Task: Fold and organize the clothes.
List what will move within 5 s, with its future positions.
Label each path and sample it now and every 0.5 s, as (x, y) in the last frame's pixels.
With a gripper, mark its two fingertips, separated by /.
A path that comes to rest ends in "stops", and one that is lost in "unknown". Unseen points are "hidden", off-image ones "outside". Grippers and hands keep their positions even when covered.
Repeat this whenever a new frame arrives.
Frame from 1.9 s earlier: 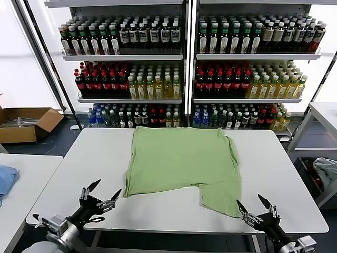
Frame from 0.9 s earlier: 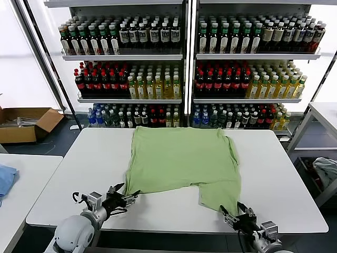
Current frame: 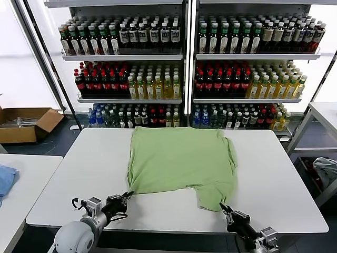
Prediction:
green polo shirt: (184, 162) (182, 168) (181, 175) (183, 165) (182, 163) (181, 162) (181, 162) (181, 163) (180, 169) (179, 184) (179, 190)
robot's left gripper: (132, 192)/(133, 193) (127, 194)/(128, 194) (123, 196)/(124, 196) (127, 174)/(128, 174) (129, 163)/(131, 164) (117, 166)/(130, 169) (122, 176)/(137, 180) (129, 181)/(134, 183) (127, 191)/(128, 191) (119, 209)/(121, 210) (106, 199)/(122, 203)
robot's right gripper: (219, 203)/(218, 203) (227, 217)/(226, 218) (238, 205)/(237, 205) (235, 166)/(233, 167) (225, 158)/(220, 160) (237, 173)/(221, 177) (238, 183)/(224, 186) (230, 186)/(228, 186) (233, 196)/(232, 197) (238, 212)/(233, 214) (247, 184)/(229, 189)

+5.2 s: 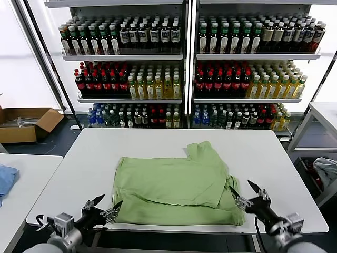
green polo shirt: (179, 190) (179, 190) (179, 190) (179, 190) (179, 190) (179, 190) (179, 192) (179, 198) (180, 203) stops
robot's left gripper: (106, 191)/(124, 197) (111, 170)/(128, 175) (114, 156)/(130, 160) (116, 157)/(131, 160) (125, 162)/(133, 164) (129, 162)/(130, 162) (128, 154)/(129, 155) (123, 159)/(124, 159) (123, 189)/(125, 190) (109, 190)/(121, 194) (110, 197)/(129, 200)
robot's right gripper: (244, 172)/(225, 177) (231, 153)/(216, 158) (223, 147)/(209, 151) (214, 149)/(201, 152) (207, 152)/(202, 153) (205, 151)/(204, 151) (210, 144)/(209, 144) (222, 163)/(221, 163) (231, 192)/(228, 193) (264, 186)/(248, 189) (286, 192)/(263, 195)

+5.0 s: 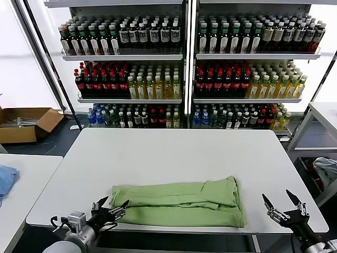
green polo shirt: (180, 204) (175, 203) (171, 202) (155, 198) (140, 194) (127, 192) stops
robot's left gripper: (110, 197)/(129, 200) (119, 203)/(129, 204) (108, 187)/(110, 188) (54, 161)/(55, 161) (87, 153)/(88, 154) (135, 175)/(136, 176) (149, 180)/(161, 187) (99, 172)/(119, 177) (85, 176)/(105, 177) (96, 180)/(114, 180) (105, 184)/(115, 183)
robot's right gripper: (286, 192)/(263, 195) (287, 191)/(264, 195) (280, 185)/(257, 189) (277, 182)/(254, 187) (277, 184)/(254, 189) (278, 184)/(255, 188) (277, 183)/(253, 188) (272, 186)/(249, 190) (275, 185)/(252, 190) (277, 187)/(254, 191) (278, 185)/(255, 189)

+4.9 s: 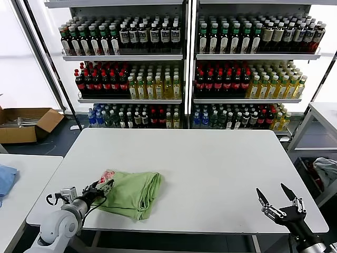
green polo shirt: (127, 193) (128, 194) (86, 183) (46, 174) (75, 170) (117, 178) (134, 182) (134, 181) (144, 181) (160, 180) (184, 179)
robot's left gripper: (102, 184)/(115, 183) (109, 183)/(112, 182) (60, 169)/(61, 168) (24, 153)/(27, 152) (79, 154)/(81, 153) (139, 163)/(141, 162) (138, 155)/(150, 152) (98, 150)/(117, 147) (83, 151)/(104, 147) (83, 152)/(103, 148) (89, 154)/(109, 150)
robot's right gripper: (279, 186)/(255, 189) (277, 184)/(254, 188) (271, 181)/(249, 186) (275, 181)/(252, 185) (281, 182)/(257, 185) (274, 181)/(249, 185) (229, 175)/(209, 178) (172, 179)/(155, 184) (157, 182)/(149, 185) (183, 179)/(181, 180) (220, 167)/(209, 172)

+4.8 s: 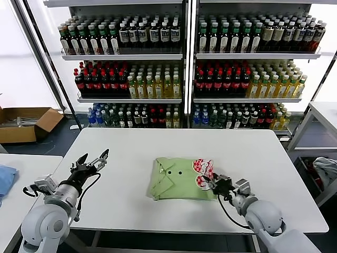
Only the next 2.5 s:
robot's left gripper: (88, 153)/(108, 149) (90, 156)/(110, 152) (90, 157)/(110, 154) (83, 154)/(104, 152) (77, 158)/(99, 157) (74, 161)/(97, 160)
robot's right gripper: (208, 174)/(203, 177) (216, 165)/(200, 171) (200, 169)/(182, 175) (232, 156)/(211, 160) (262, 170)/(240, 172) (262, 173)/(240, 176)

